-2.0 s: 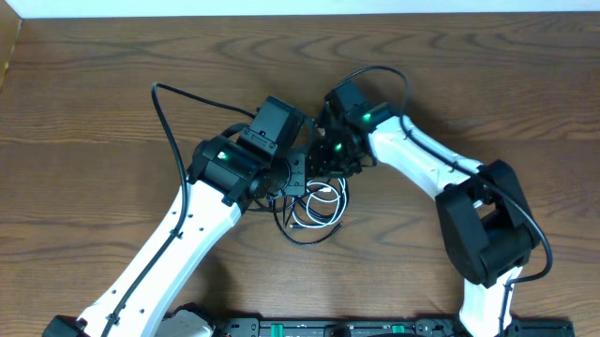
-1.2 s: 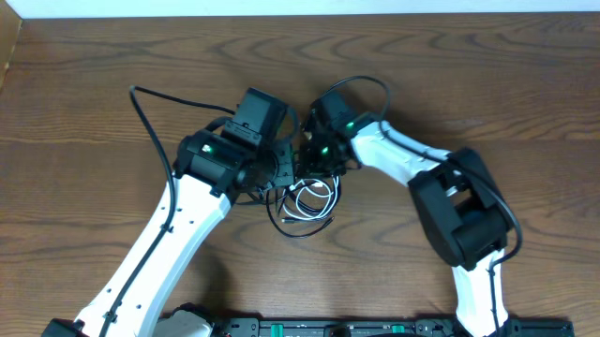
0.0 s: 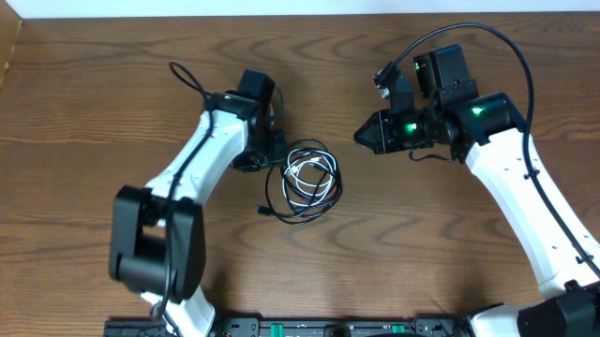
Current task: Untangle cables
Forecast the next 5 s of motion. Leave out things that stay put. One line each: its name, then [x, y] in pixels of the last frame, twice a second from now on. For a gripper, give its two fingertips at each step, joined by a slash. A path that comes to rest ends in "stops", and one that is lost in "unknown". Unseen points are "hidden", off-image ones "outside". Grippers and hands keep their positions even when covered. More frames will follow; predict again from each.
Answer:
white cable: [309, 178] [309, 178] [296, 166] [289, 158] [308, 163] [324, 167] [338, 176] [333, 180] [331, 180] [343, 174] [401, 151]
thin black cable: [302, 183] [302, 183] [289, 173] [283, 162] [300, 154] [311, 133] [281, 108] [262, 117] [262, 120] [262, 121] [262, 129]
coiled black USB cable: [307, 185] [307, 185] [294, 177] [285, 171] [296, 173] [313, 178] [317, 180] [316, 183] [316, 183] [317, 183] [353, 172]
robot's left gripper: [267, 164]/[284, 162] [275, 166]/[285, 164] [286, 172]/[289, 172] [277, 125]/[278, 125] [298, 110]/[300, 110] [317, 77]/[319, 77] [242, 33]/[243, 33] [222, 39]/[223, 38] [226, 44]/[227, 44] [226, 46]/[228, 45] [196, 50]/[197, 50]
robot's right gripper: [356, 137]/[358, 137] [358, 137]/[363, 136] [361, 139]/[365, 138] [360, 137]/[365, 136] [343, 131]/[362, 127] [327, 144]/[348, 142] [342, 162]/[363, 164] [365, 156]/[386, 161] [332, 179]/[342, 181] [355, 172]/[355, 172] [486, 108]/[486, 108]

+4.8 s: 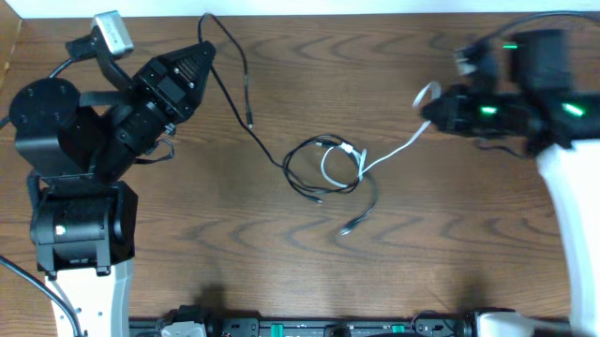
white cable: [375, 150] [441, 154] [445, 167] [415, 183] [410, 185] [406, 186] [406, 186] [402, 178] [390, 145] [364, 124] [352, 112]
thin black cable: [259, 123] [267, 139] [263, 165] [305, 188] [306, 179] [307, 172] [307, 172] [313, 173] [343, 177] [323, 178] [315, 176]
coiled black USB cable: [332, 176] [385, 167] [375, 181] [369, 185] [369, 185] [369, 185] [369, 185] [371, 184] [378, 179] [353, 181] [342, 181]
robot's left gripper: [209, 48]/[210, 47] [182, 69]/[183, 68] [150, 103]/[151, 102] [212, 135]/[232, 132] [288, 156]/[309, 160] [367, 176]/[385, 187] [400, 187]/[422, 200] [401, 172]/[402, 172] [407, 128]/[408, 128] [380, 84]/[381, 85] [377, 55]/[377, 55]
robot's right gripper: [425, 111]/[425, 111] [544, 116]/[544, 116] [566, 125]/[566, 125] [495, 123]/[505, 127] [488, 123]/[519, 138] [486, 123]/[517, 138] [486, 123]/[518, 139] [485, 123]/[519, 140] [425, 113]/[453, 117] [382, 125]/[400, 121] [362, 136]/[383, 135]

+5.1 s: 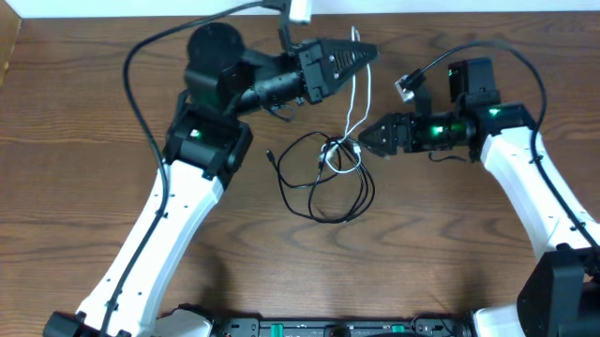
white cable: [351, 110] [317, 112] [305, 119] [312, 115] [331, 103] [354, 103] [385, 137] [404, 168] [395, 163] [393, 160] [430, 129]
coiled black USB cable: [341, 181] [333, 190] [331, 189] [340, 185] [358, 180] [368, 177] stops
robot's left gripper: [374, 47]/[374, 47] [326, 25]/[326, 26] [298, 14]/[298, 15] [297, 13]/[298, 14] [276, 10]/[276, 10] [281, 28]/[282, 28] [311, 74]/[313, 74] [380, 109]/[382, 109] [368, 99]/[369, 99] [355, 92]/[356, 92] [349, 93]/[362, 92]
robot's right gripper: [359, 138]/[379, 138] [345, 140]/[369, 143] [328, 154]/[347, 146] [312, 134]/[313, 134] [365, 86]/[365, 86] [422, 110]/[422, 110] [455, 140]/[455, 140] [438, 170]/[478, 177] [385, 164]/[417, 146] [382, 147]/[396, 127] [407, 108]/[407, 108]

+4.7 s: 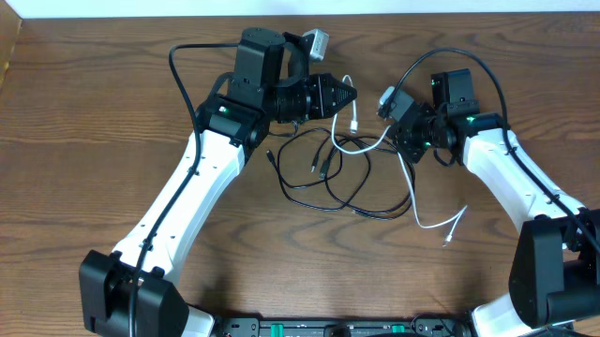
white cable: [394, 159] [454, 108] [516, 88] [544, 78] [554, 65] [549, 72] stops
thin black cable: [320, 170] [320, 170] [320, 170] [320, 170] [320, 170] [320, 170] [320, 170] [320, 170] [320, 170] [320, 170] [306, 171]
robot's left gripper: [355, 92]/[356, 92] [343, 94]/[369, 92] [329, 108]/[364, 106] [290, 118]/[333, 122] [285, 127]/[328, 132] [285, 127]/[328, 131] [283, 132]/[327, 136] [288, 152]/[329, 161] [349, 171]/[382, 182] [354, 176]/[380, 185] [360, 186]/[361, 186]
robot's right gripper: [387, 133]/[387, 133] [464, 55]/[464, 55] [577, 5]/[577, 5] outside [591, 24]/[594, 26] [556, 46]/[596, 66] [505, 20]/[546, 31] [432, 64]/[478, 68] [461, 64]/[513, 70] [461, 64]/[513, 70] [454, 71]/[505, 77]

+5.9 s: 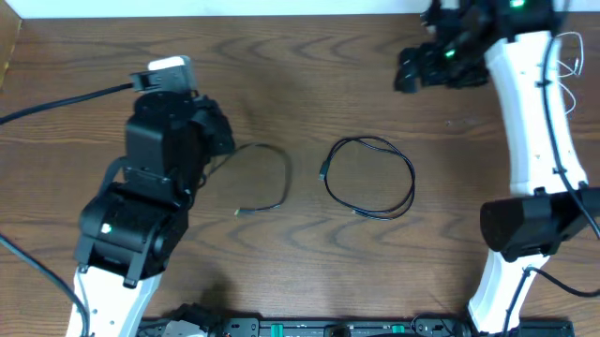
thin black cable: [242, 171] [217, 153] [257, 126] [267, 123] [269, 122] [302, 150] [319, 139] [364, 95] [559, 57] [586, 148] [595, 138]
coiled black USB cable: [368, 177] [368, 177] [368, 177] [368, 177] [368, 177] [368, 177] [368, 177] [368, 177] [412, 165] [417, 164] [417, 164]
robot's left gripper: [205, 97]/[208, 97] [193, 69]/[195, 69] [211, 39]/[212, 38] [234, 38]/[235, 37] [234, 49]/[235, 48] [226, 86]/[231, 80] [227, 108]/[236, 97] [208, 125]/[226, 112] stops
robot's right gripper: [393, 87]/[440, 83] [301, 113]/[327, 89] [280, 134]/[285, 101] [237, 168]/[232, 132] [257, 139]/[257, 139] [311, 137]/[311, 137] [333, 118]/[333, 118] [403, 33]/[403, 33] outside outside outside

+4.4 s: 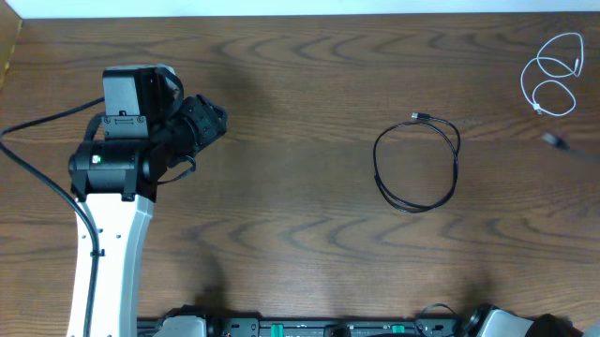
thin black cable: [583, 152] [595, 136] [592, 146] [591, 153] [591, 153] [591, 153] [591, 153] [591, 153] [591, 153] hidden [591, 153]
coiled black USB cable: [417, 164] [417, 164] [417, 164] [417, 164] [417, 164] [417, 164] [417, 164] [417, 164] [415, 168] [439, 146] [533, 176]
robot's left gripper: [207, 125]/[225, 112] [207, 125]/[226, 112] [207, 125]/[226, 112] [206, 125]/[226, 114] [201, 127]/[222, 117] [203, 130]/[225, 120] [204, 133]/[225, 123] stops
robot's right gripper: outside outside outside [521, 65]/[558, 87] [458, 134]/[498, 133] [453, 155]/[461, 155] [445, 153]/[461, 152] [451, 154]/[460, 154] [454, 169]/[454, 169] [461, 138]/[461, 138] outside

